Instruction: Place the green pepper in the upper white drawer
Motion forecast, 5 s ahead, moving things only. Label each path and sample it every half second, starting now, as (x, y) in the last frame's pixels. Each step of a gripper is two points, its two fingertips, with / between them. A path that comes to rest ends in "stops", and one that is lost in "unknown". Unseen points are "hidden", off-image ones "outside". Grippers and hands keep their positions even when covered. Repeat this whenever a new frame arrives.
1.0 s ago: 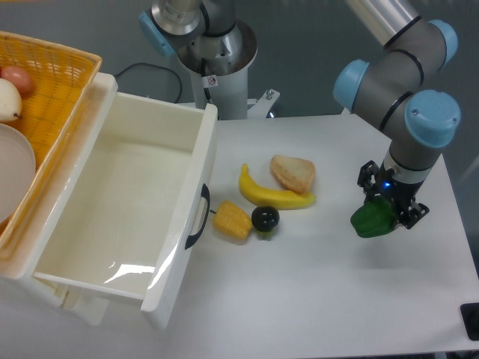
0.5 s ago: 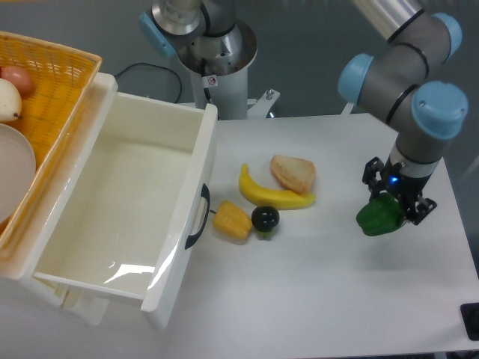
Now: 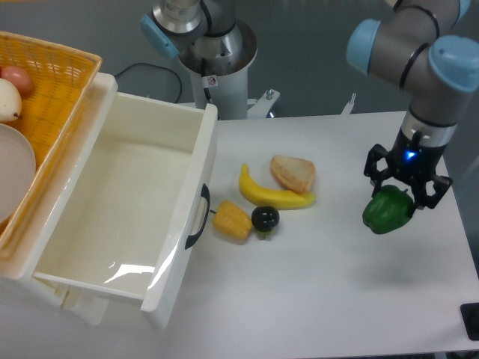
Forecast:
green bell pepper: (388, 210) (360, 199) (300, 186) (230, 172) (169, 165) (140, 185) (126, 194) (121, 201) (120, 205) (120, 207) (120, 212)
gripper: (403, 213)/(381, 202) (381, 202)/(357, 193) (320, 175)/(294, 168) (259, 152)/(231, 144) (178, 172)/(155, 160) (151, 196)/(132, 182) (141, 206)/(124, 190) (132, 215)/(118, 198) (135, 220)/(121, 202) (135, 222)/(119, 201) (137, 224)/(117, 197)

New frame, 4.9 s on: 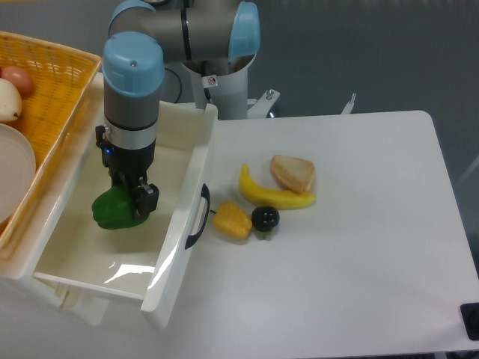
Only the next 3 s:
green bell pepper: (120, 207) (125, 251) (128, 276) stops
gripper: (137, 223)/(117, 198) (139, 224)/(114, 192) (153, 226)/(123, 196) (226, 210)/(179, 189) (335, 188)/(279, 180) (419, 182)/(368, 175) (421, 199)/(381, 180)

